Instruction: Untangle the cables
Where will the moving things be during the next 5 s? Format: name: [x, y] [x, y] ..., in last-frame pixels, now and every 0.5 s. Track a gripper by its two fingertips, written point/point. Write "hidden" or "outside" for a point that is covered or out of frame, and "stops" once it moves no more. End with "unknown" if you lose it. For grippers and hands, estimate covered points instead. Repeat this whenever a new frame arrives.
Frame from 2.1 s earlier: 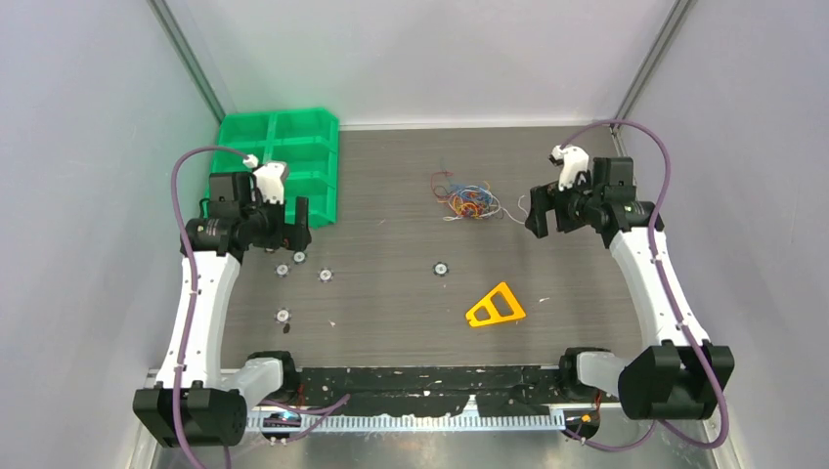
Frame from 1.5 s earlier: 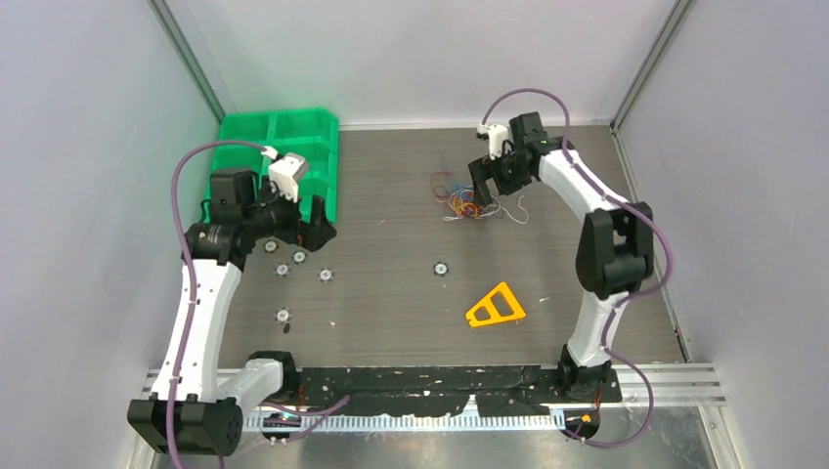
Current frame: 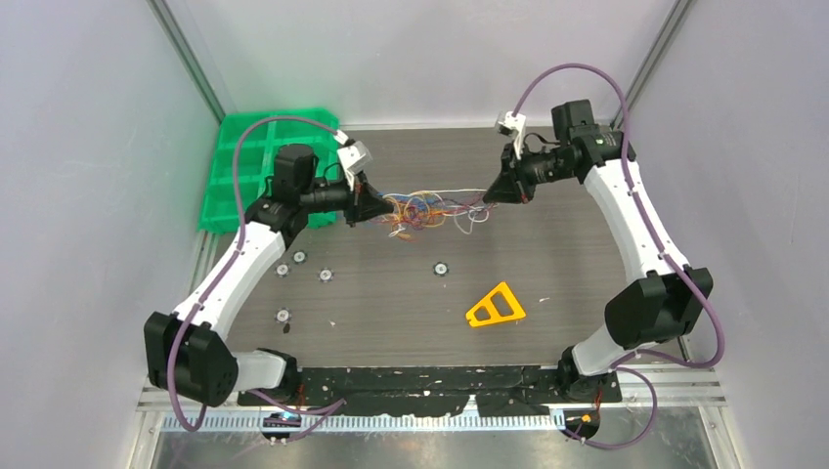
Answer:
purple cable: [412, 212] [407, 206] [396, 220] [455, 222] [496, 220] [461, 193] [394, 141] [334, 114] [364, 143] [380, 146] [373, 141]
yellow cable: [409, 214] [399, 202] [400, 219] [454, 220] [492, 221] [464, 197] [409, 149] [360, 128] [368, 160] [382, 166] [378, 161]
yellow cable: [409, 214] [402, 202] [400, 219] [453, 220] [492, 221] [462, 196] [402, 147] [346, 125] [366, 155] [380, 159] [376, 156]
white cable: [449, 209] [474, 187] [470, 192] [502, 206] [514, 215] [518, 201] [522, 179] [497, 184] [428, 228] [429, 241] [433, 235]
blue cable: [420, 207] [417, 198] [417, 206] [458, 212] [495, 216] [492, 200] [474, 173] [445, 168] [392, 207] [393, 226] [390, 230]
red cable: [437, 212] [456, 200] [464, 208] [500, 221] [514, 229] [512, 212] [509, 183] [491, 183] [440, 221] [433, 226] [435, 227]
black cable: [461, 210] [498, 203] [505, 197] [522, 210] [523, 221] [544, 210] [578, 195] [589, 211] [505, 227] [488, 232] [487, 233]
robot's left gripper: [390, 205]/[390, 206] [371, 206]/[372, 207] [358, 217]/[358, 218] [353, 234]/[362, 246] [431, 200]/[452, 221] [479, 221]/[489, 223] [389, 134]/[390, 134] [291, 90]/[292, 91] [353, 116]/[353, 116] [380, 126]/[380, 126] [384, 125]/[384, 125]
robot's right gripper: [487, 197]/[488, 196] [547, 172]/[548, 171] [565, 168]/[566, 168] [544, 188]/[545, 188] [533, 203]/[534, 202] [542, 197]/[543, 196] [604, 197]/[605, 196] [603, 208]/[604, 208] [510, 188]/[534, 171] [402, 181]/[418, 162] [382, 174]/[384, 173]

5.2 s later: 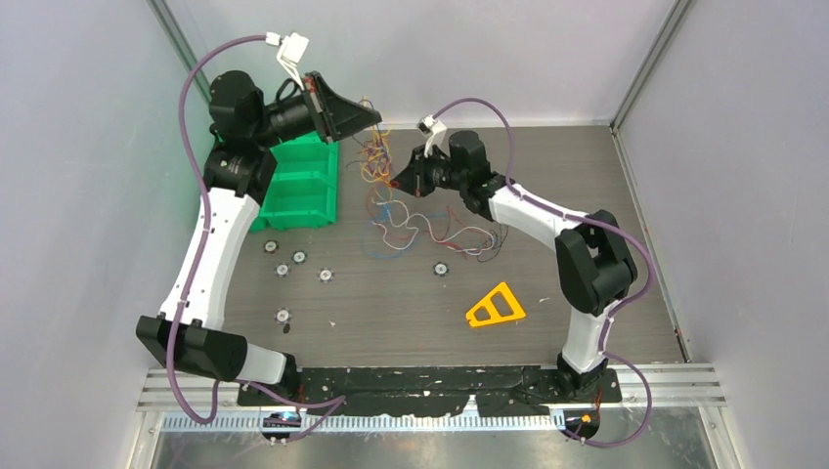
purple cable: [370, 139] [370, 126] [370, 135] [384, 140] [392, 113] [378, 92] [336, 108] [294, 125] [271, 120] [281, 135] [344, 167]
yellow cable: [376, 159] [374, 146] [373, 162] [385, 170] [406, 133] [406, 109] [415, 138] [425, 167] [426, 166] [420, 183] [434, 225]
yellow cable: [374, 155] [372, 143] [371, 158] [382, 163] [405, 131] [405, 109] [409, 136] [413, 164] [417, 162] [414, 176] [425, 205]
white cable: [434, 232] [443, 232] [452, 229] [452, 229] [454, 228] [455, 227] [458, 227] stops
blue cable: [389, 231] [410, 228] [431, 228] [438, 224] [434, 225] [433, 221] [436, 218] [438, 215] stops
red cable: [435, 227] [437, 226] [438, 227] [438, 224] [451, 219] [464, 215] [479, 220] [495, 225] [499, 227] [502, 228] [502, 235]
robot's left gripper: [380, 114]/[380, 114] [350, 55]/[351, 56] [383, 101]/[384, 101] [399, 105]/[399, 106] [368, 72]/[368, 72] [332, 39]/[332, 39] [342, 133]/[343, 133] [220, 98]/[221, 98] [188, 74]/[189, 74] [169, 71]/[170, 70] [352, 137]/[352, 137]
robot's right gripper: [393, 183]/[394, 182] [477, 198]/[478, 198] [444, 187]/[464, 170] [366, 144]/[386, 130] [419, 191]/[421, 189] [484, 183]/[485, 183] [512, 216]/[513, 216] [546, 226]/[547, 226] [551, 226]/[552, 226] [555, 229]/[555, 228] [494, 218]/[510, 202]

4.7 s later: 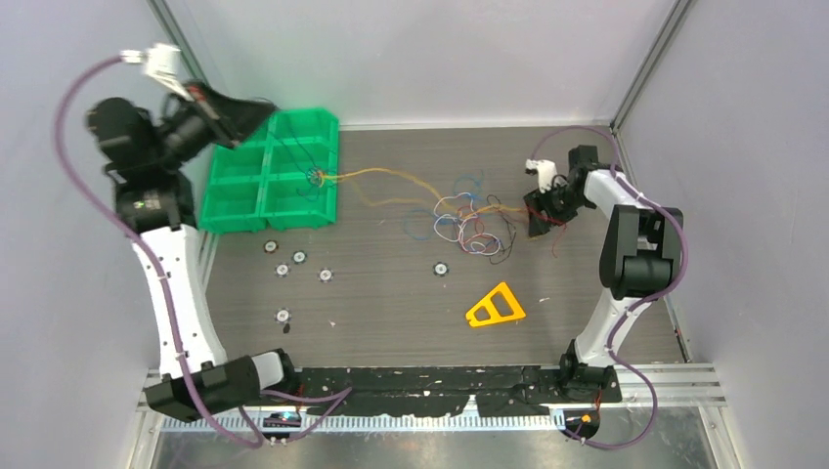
purple cable: [297, 149] [390, 185] [403, 180] [414, 195] [410, 197] [406, 199] [399, 201] [393, 203] [384, 184] [373, 157] [334, 152]
yellow cable: [417, 198] [450, 252] [451, 253] [460, 258] [460, 258] [460, 257] [458, 255] [456, 253] [456, 255] [456, 258] [456, 262]
yellow cable: [409, 189] [440, 220] [443, 223] [445, 233] [444, 235] [441, 235] [429, 231] [418, 227] [413, 222] [410, 218] [402, 236]
robot's left gripper: [272, 103]/[272, 103] [381, 138]/[382, 138] [406, 131]/[406, 131] [358, 159]/[377, 177] [398, 194]/[408, 227] [393, 204]/[394, 205] [378, 171]/[379, 172] [384, 164]/[385, 164] [390, 159]/[391, 159] [360, 101]/[361, 102] [328, 80]/[329, 80]
robot's right gripper: [529, 234]/[545, 225] [471, 191]/[488, 174] [398, 194]/[404, 178] [410, 192]/[410, 192] [402, 202]/[402, 202] [412, 205]/[412, 204] [434, 203]/[448, 200] [413, 190]/[430, 180] [379, 190]/[400, 175] [403, 232]/[419, 221] [453, 225]/[453, 225]

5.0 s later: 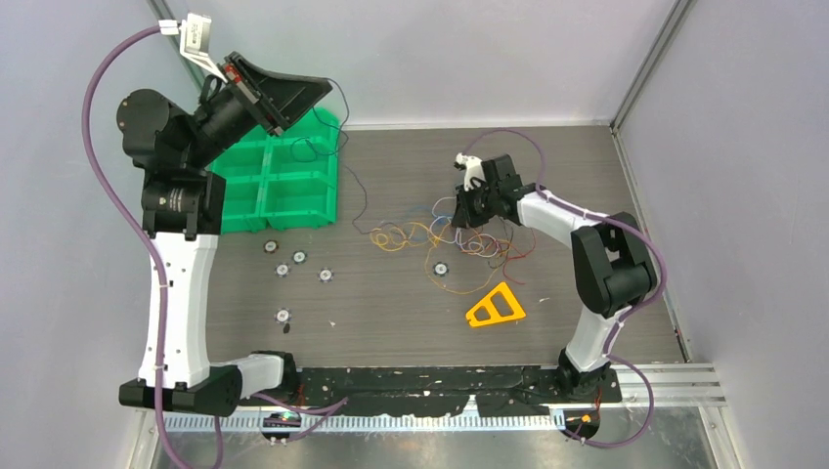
purple cable: [333, 152] [366, 151] [350, 141] [322, 105] [284, 115] [346, 163] [366, 217] [379, 245] [381, 250] stops
yellow cable: [402, 236] [413, 232] [417, 236] [435, 242] stops
blue cable: [439, 219] [442, 218] [452, 208] [444, 218] [435, 219] stops
robot's left gripper: [328, 80]/[329, 80] [330, 76]/[330, 76] [328, 70]/[329, 71] [263, 20]/[263, 20] [266, 24]/[266, 25] [311, 75]/[311, 76] [344, 155]/[345, 155] [388, 227]/[389, 228] [375, 243]/[397, 250] [380, 250]/[400, 262] [389, 257]/[390, 257]
robot's right gripper: [452, 225]/[453, 224] [428, 227]/[447, 209] [364, 223]/[371, 214] [424, 242]/[427, 240] [424, 254]/[440, 244] [386, 210]/[403, 190] [394, 226]/[404, 222] [431, 219]/[444, 214] [435, 228]/[449, 223] [437, 231]/[451, 226] [441, 229]/[455, 225]

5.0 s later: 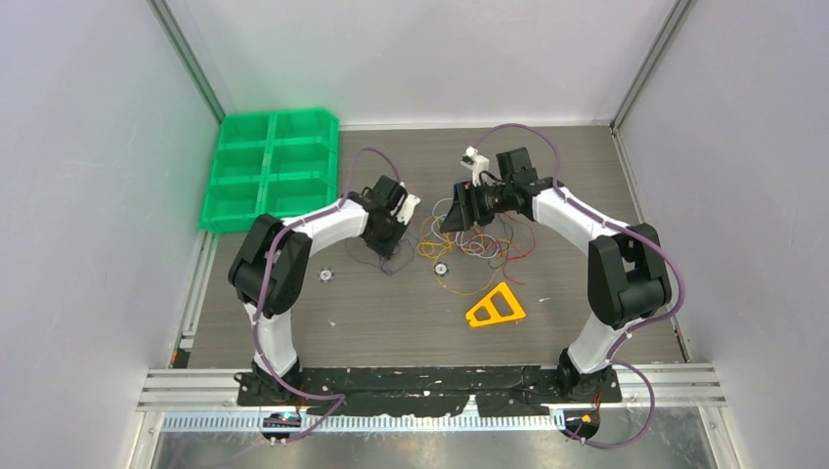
purple cable: [385, 251] [363, 190] [289, 102] [255, 91] [241, 107] [247, 126] stops
yellow cable: [462, 266] [462, 266] [462, 266] [462, 266] [462, 266] [462, 266] [462, 266] [462, 266] [462, 266] [463, 266] [454, 251]
robot's left gripper: [389, 257]/[390, 257] [371, 211]/[372, 211] [285, 88]/[286, 88] [247, 95]/[248, 95] [238, 110]/[239, 110] [232, 124]/[241, 118] [212, 94]/[242, 84] [330, 142]/[357, 167] [421, 249]/[434, 269] [436, 256]/[444, 268] [438, 249]/[438, 250]
robot's right gripper: [441, 229]/[455, 225] [446, 230]/[460, 225] [454, 222]/[468, 215] [459, 234]/[472, 226] [458, 230]/[472, 223] [457, 229]/[471, 222] [462, 225]/[476, 218] [490, 233]/[507, 221] [482, 240]/[498, 233] [468, 246]/[483, 240] [473, 248]/[481, 245]

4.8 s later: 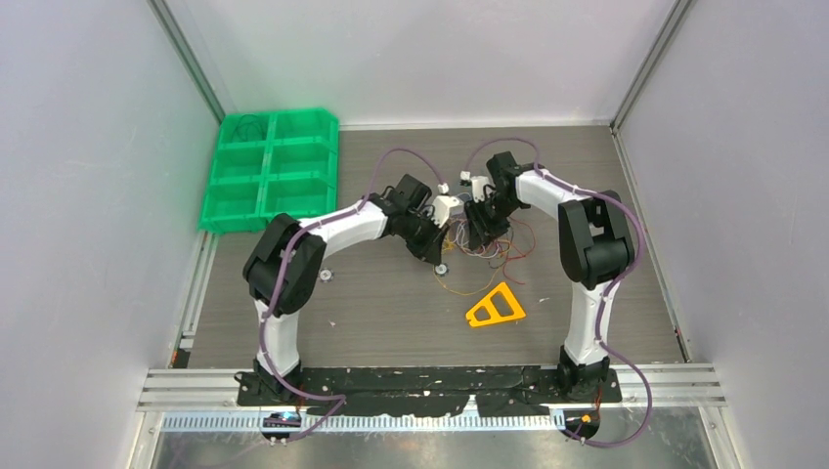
yellow cable: [465, 266] [429, 216] [393, 167] [336, 137] [243, 139] [220, 158] [237, 159] [245, 159] stops
robot's left gripper: [440, 262]/[441, 263] [394, 139]/[395, 140] [349, 75]/[350, 76] [310, 102]/[311, 102] [198, 124]/[200, 124] [190, 119]/[191, 119] [239, 154]/[240, 154] [251, 168]/[253, 168] [229, 150]/[254, 143] [364, 210]/[382, 219] [422, 243]/[433, 258]
robot's right gripper: [471, 248]/[480, 245] [478, 246]/[482, 244] [474, 249]/[483, 245] [467, 236]/[482, 227] [467, 238]/[482, 229] [468, 239]/[483, 231] [474, 245]/[489, 238] [476, 247]/[491, 242] [476, 247]/[491, 241] [479, 243]/[494, 237] [483, 254]/[498, 249]

